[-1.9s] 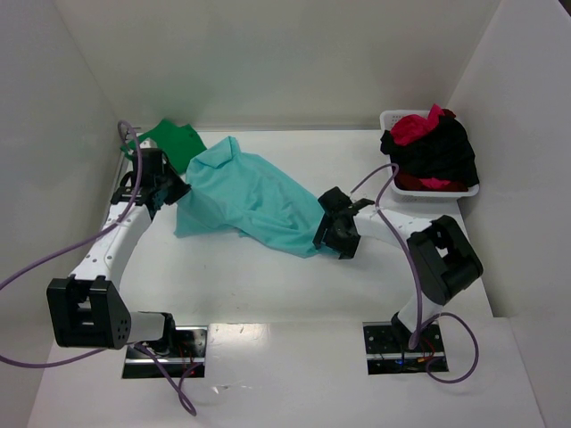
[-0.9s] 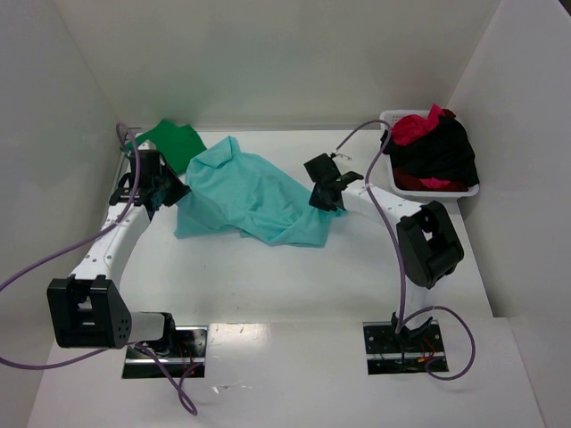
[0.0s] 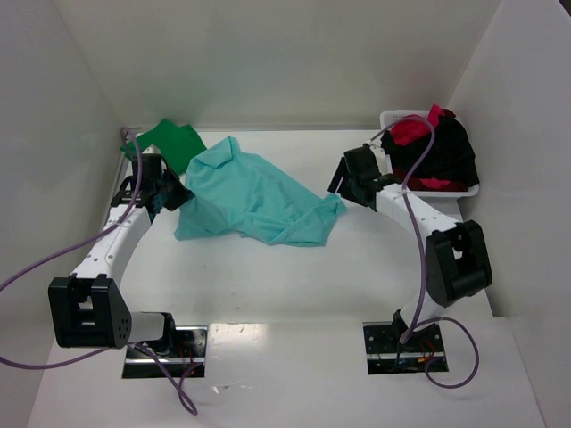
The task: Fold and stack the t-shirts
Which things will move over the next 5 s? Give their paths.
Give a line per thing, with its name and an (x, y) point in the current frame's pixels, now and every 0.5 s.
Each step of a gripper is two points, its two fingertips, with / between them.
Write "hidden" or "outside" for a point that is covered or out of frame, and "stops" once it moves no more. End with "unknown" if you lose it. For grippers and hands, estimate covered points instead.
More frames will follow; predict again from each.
teal t-shirt: (249, 199) (248, 199) (248, 199) (248, 199) (249, 199) (262, 190) (278, 189) (253, 210) (255, 217) (253, 206) (243, 150)
robot's left gripper: (193, 194)/(193, 194) (193, 196)/(193, 196) (193, 196)/(193, 196) (194, 198)/(194, 198) (193, 194)/(193, 194) (176, 173)/(176, 173) (147, 146)/(147, 146) (168, 186)/(168, 186) (179, 197)/(179, 197) (176, 184)/(176, 184) (130, 95)/(130, 95)
robot's right gripper: (332, 189)/(353, 197) (323, 208)/(334, 212) (318, 213)/(337, 218) (325, 214)/(331, 216) (333, 216)/(333, 216) (348, 179)/(348, 179) (354, 160)/(354, 160) (345, 217)/(345, 217) (339, 218)/(341, 219) (335, 191)/(335, 191) (360, 78)/(360, 78)

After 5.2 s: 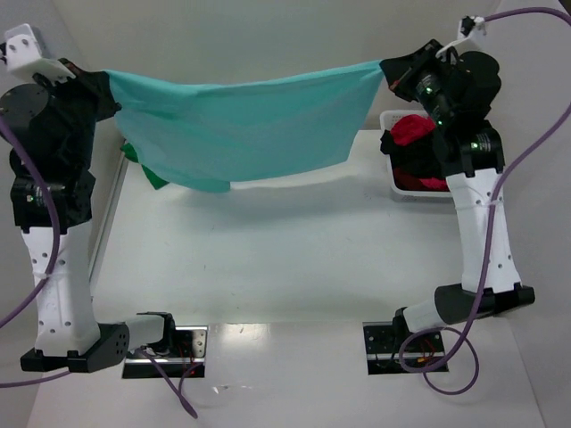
teal t-shirt: (239, 128) (222, 155) (242, 235) (259, 261) (259, 258) (256, 238) (254, 220) (252, 207) (252, 218) stops
robot's left gripper: (103, 71)/(103, 71) (9, 109)/(9, 109) (47, 121)/(47, 121) (162, 185)/(162, 185) (175, 188)/(175, 188) (172, 152)/(172, 152) (175, 125)/(175, 125) (186, 142)/(186, 142) (191, 182)/(191, 182) (186, 197)/(186, 197) (175, 197)/(175, 197)
robot's right gripper: (385, 61)/(385, 61) (445, 95)/(445, 95) (432, 115)/(432, 115) (372, 205)/(372, 205) (363, 200)/(363, 200) (353, 156)/(353, 156) (346, 138)/(346, 138) (346, 142)/(346, 142) (346, 167)/(346, 167) (346, 169)/(346, 169) (346, 172)/(346, 172)

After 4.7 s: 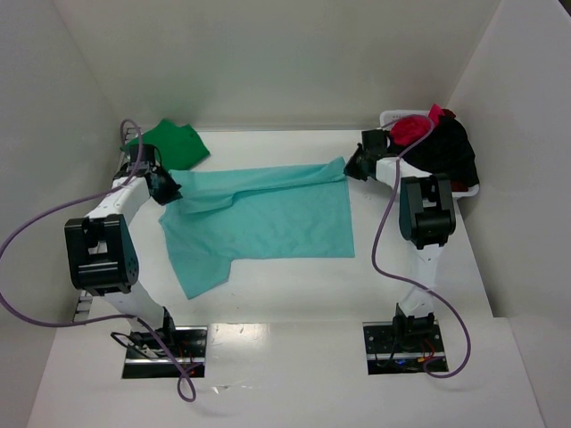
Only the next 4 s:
robot's left gripper: (180, 196)/(180, 196) (175, 196)/(175, 196) (178, 196)/(178, 196) (164, 183)/(177, 173) (167, 191)/(179, 181) (168, 180)/(176, 174) (175, 179)/(175, 179) (173, 164)/(173, 164) (175, 154)/(175, 154)
robot's right gripper: (346, 172)/(346, 172) (347, 175)/(347, 175) (347, 187)/(347, 187) (339, 177)/(351, 185) (338, 157)/(351, 166) (337, 159)/(350, 168) (337, 164)/(349, 171) stops

